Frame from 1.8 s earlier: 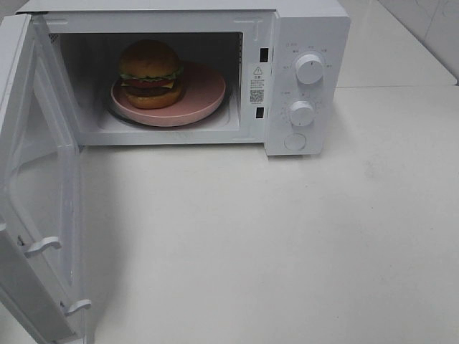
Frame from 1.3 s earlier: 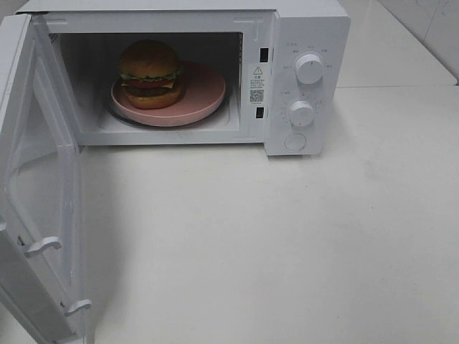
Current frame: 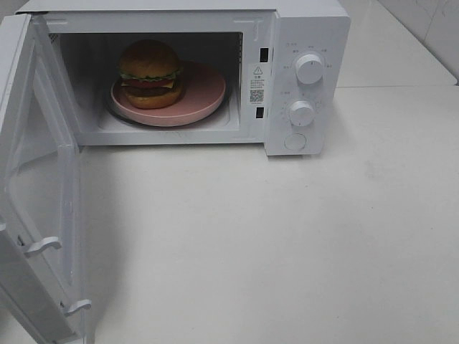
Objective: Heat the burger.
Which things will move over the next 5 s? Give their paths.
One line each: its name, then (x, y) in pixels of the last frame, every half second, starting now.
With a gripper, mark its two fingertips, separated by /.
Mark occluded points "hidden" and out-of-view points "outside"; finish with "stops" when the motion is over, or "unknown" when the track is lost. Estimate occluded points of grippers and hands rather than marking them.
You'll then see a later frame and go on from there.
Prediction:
white microwave door: (37, 181) (63, 172) (138, 121) (151, 91) (151, 92) (152, 87) stops
left gripper: outside (2, 107)/(4, 113) (92, 93)/(95, 102) (139, 70)/(142, 80) (196, 50)/(199, 59) (234, 48)/(236, 57) (252, 68)/(256, 75) (265, 96)/(271, 101) (232, 136)/(238, 142) (85, 96)/(91, 102) outside

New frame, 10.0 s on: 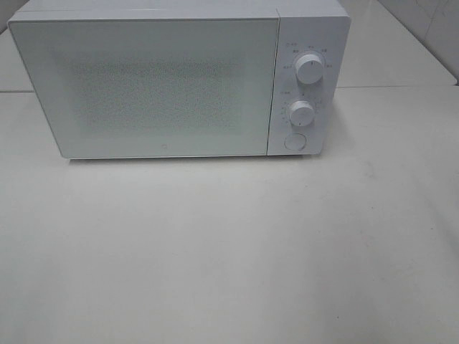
right gripper: outside (425, 42)/(458, 40) (421, 55)/(458, 54) (383, 87)/(430, 85) (336, 121)/(393, 119) (318, 140)/(378, 138) (302, 132)/(354, 130) (289, 119)/(334, 118) (284, 110)/(326, 109) (279, 109)/(321, 108) (284, 112)/(315, 111)

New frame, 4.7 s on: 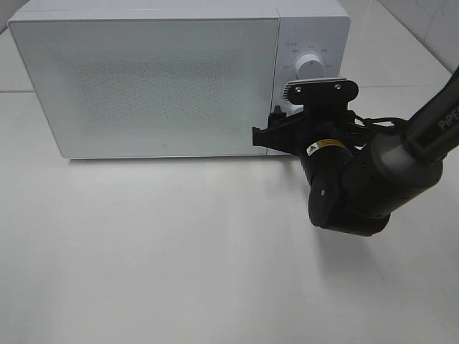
right gripper: (277, 110)/(318, 110) (288, 113)/(313, 113) (288, 112)/(313, 113) (294, 105)/(309, 120) (298, 102)/(304, 123) (302, 101)/(299, 125) (300, 101)/(299, 129) (298, 100)/(298, 133) (300, 116)/(316, 127) (302, 132)/(333, 122) (304, 148)/(350, 117)

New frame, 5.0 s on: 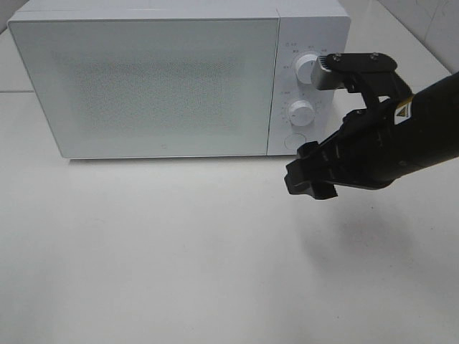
right gripper: (304, 148)/(350, 117) (376, 129)/(423, 102) (443, 143)/(455, 117) outside outside outside outside outside outside outside (436, 48)/(458, 47)

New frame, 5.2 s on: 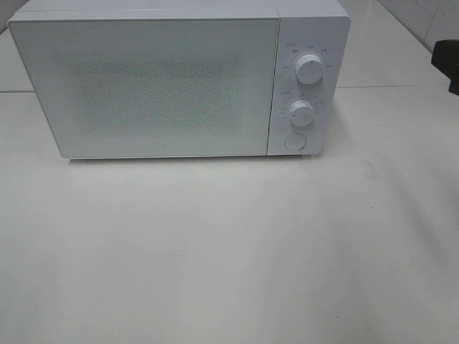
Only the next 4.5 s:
right gripper: (436, 48)/(458, 47) (403, 78)/(442, 75) (369, 108)/(425, 103) (325, 156)/(380, 154) (290, 150)/(344, 148) (314, 147)/(334, 149) (308, 159)/(310, 168) (293, 168)/(294, 176) (296, 152)/(297, 159) (293, 142)/(294, 148)

